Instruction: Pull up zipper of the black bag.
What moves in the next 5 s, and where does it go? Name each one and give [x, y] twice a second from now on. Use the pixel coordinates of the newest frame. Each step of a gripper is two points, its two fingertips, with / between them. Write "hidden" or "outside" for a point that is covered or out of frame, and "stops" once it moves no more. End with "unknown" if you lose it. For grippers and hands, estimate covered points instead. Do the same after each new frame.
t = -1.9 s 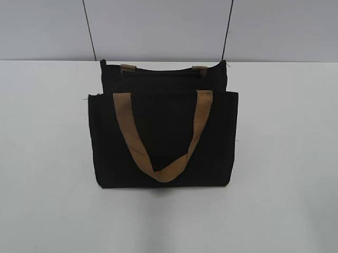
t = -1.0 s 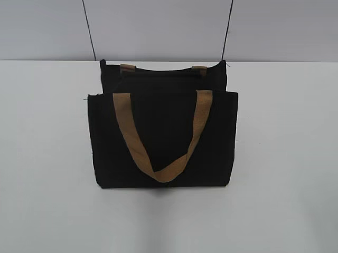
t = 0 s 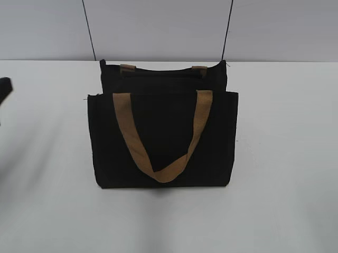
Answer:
robot's left gripper: outside [82, 116]/[91, 128] [115, 124]/[120, 136] [114, 114]/[114, 114] [66, 48]/[67, 49] [63, 49]/[64, 50] [70, 62]/[71, 63] [74, 65]/[75, 66] [75, 54]/[76, 55] [80, 51]/[80, 51] [81, 49]/[82, 50]
robot's right gripper: outside outside outside outside outside outside [279, 65]/[304, 59] [126, 71]/[148, 63] [96, 72]/[112, 67] [92, 82]/[105, 77] [93, 87]/[106, 84]

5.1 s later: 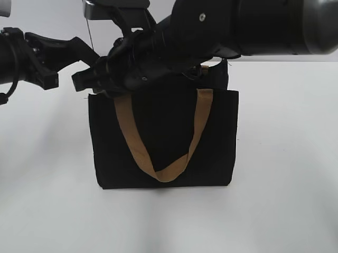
robot's left gripper: [82, 48]/[83, 49] [82, 47]/[83, 47] [83, 46]/[84, 47] [87, 44]/[87, 45] [85, 50]/[86, 50] [76, 81]/[77, 81] [65, 76]/[65, 77] [62, 77]/[63, 77] [57, 75]/[68, 80] [35, 65]/[62, 74] [37, 128]/[66, 140]
robot's right gripper: [95, 86]/[104, 84] [99, 85]/[100, 85] [92, 86]/[107, 84] [94, 79]/[103, 78] [97, 82]/[98, 82] [120, 89]/[121, 89] [152, 75]/[152, 75] [210, 82]/[210, 82] [208, 82]/[223, 77] [219, 51]/[247, 32] [303, 84]/[334, 54]

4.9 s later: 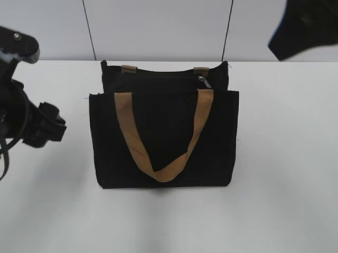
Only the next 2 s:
robot's left gripper: [39, 113]/[68, 124] outside outside stops
robot's right gripper: [275, 53]/[307, 28] outside outside stops

